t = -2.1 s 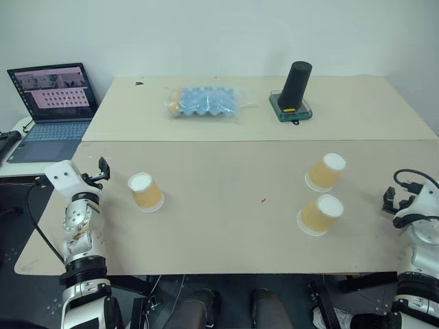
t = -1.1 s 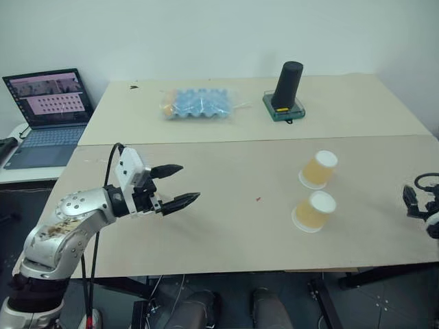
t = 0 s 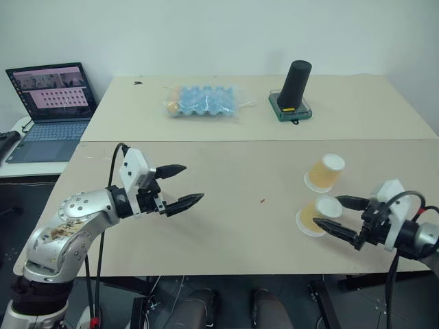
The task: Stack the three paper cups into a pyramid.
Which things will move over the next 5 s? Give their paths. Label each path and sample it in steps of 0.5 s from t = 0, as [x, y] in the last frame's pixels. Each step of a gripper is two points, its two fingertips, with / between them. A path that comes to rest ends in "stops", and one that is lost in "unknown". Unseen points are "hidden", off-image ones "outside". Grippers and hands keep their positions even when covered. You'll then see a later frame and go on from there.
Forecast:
yellow paper cup: [318, 216] [316, 213] [294, 175] [258, 175] [237, 181] [237, 181] [241, 183] [236, 182] stops
yellow paper cup: [323, 173] [323, 173] [323, 173] [316, 170] [316, 169] [317, 170] [322, 172] [317, 169] [314, 168] stops
left gripper: [187, 167]/[204, 194] [185, 167]/[202, 194] [182, 172]/[201, 199] [175, 174]/[195, 202] [171, 175]/[191, 202] [173, 171]/[193, 199] [174, 173]/[194, 199] [176, 172]/[195, 199] [177, 171]/[195, 197] [176, 169]/[195, 196] [174, 168]/[194, 195]
right gripper: [313, 219]/[334, 197] [308, 210]/[325, 193] [289, 174]/[308, 152] [249, 177]/[263, 152] [223, 186]/[233, 161] [228, 178]/[239, 154] [278, 160]/[296, 136] [300, 183]/[326, 172] [305, 166]/[334, 161] [307, 155]/[334, 152] [305, 153]/[329, 150]

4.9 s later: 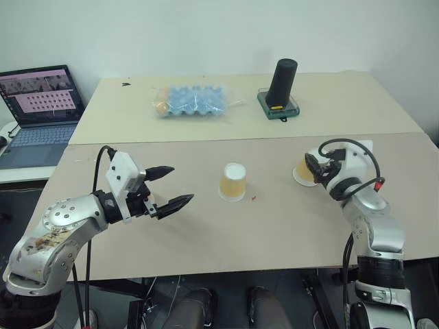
yellow paper cup: [233, 182] [233, 182] [233, 182] [228, 182] [224, 182] [224, 182] [225, 182] [228, 182] stops
yellow paper cup: [312, 168] [302, 165] [279, 174] [258, 180] [256, 183] [255, 186] [256, 187] [259, 188] stops
left gripper: [174, 168]/[194, 195] [174, 168]/[194, 195] [174, 168]/[194, 195] [172, 166]/[193, 192] [172, 165]/[192, 191] [171, 165]/[192, 191] [168, 162]/[190, 186] [147, 158]/[176, 174] [98, 181]/[137, 181] [101, 182]/[138, 179] [116, 175]/[152, 175]
right gripper: [305, 154]/[329, 151] [297, 152]/[318, 147] [275, 166]/[288, 152] [253, 174]/[263, 159] [251, 178]/[261, 161] [249, 180]/[260, 163] [257, 169]/[272, 149] [277, 149]/[296, 128] [279, 172]/[294, 146] [287, 199]/[296, 172] [287, 202]/[296, 176]

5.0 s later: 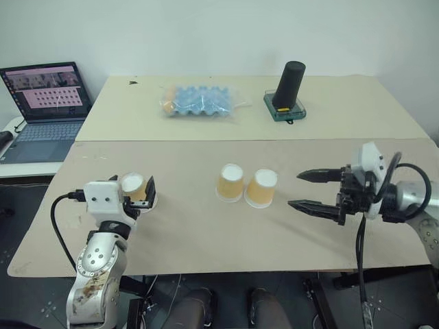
yellow paper cup: [139, 193] [137, 193] [137, 193] [139, 192] [165, 118] [237, 136] [252, 154] [250, 160] stops
left gripper: [117, 175]/[152, 175] [112, 173]/[147, 173] [115, 181]/[149, 182] [119, 180]/[146, 179] [144, 99]/[174, 103] [228, 109]/[245, 127] [252, 126]/[262, 149] [253, 134]/[261, 156] [257, 134]/[260, 158] [255, 128]/[259, 151] [211, 47]/[235, 56]
right gripper: [287, 202]/[296, 176] [287, 202]/[297, 176] [287, 200]/[296, 175] [287, 199]/[297, 173] [288, 195]/[300, 169] [291, 192]/[307, 169] [294, 193]/[314, 171] [294, 193]/[315, 171] [294, 193]/[315, 171] [295, 192]/[316, 171] [300, 182]/[324, 162]

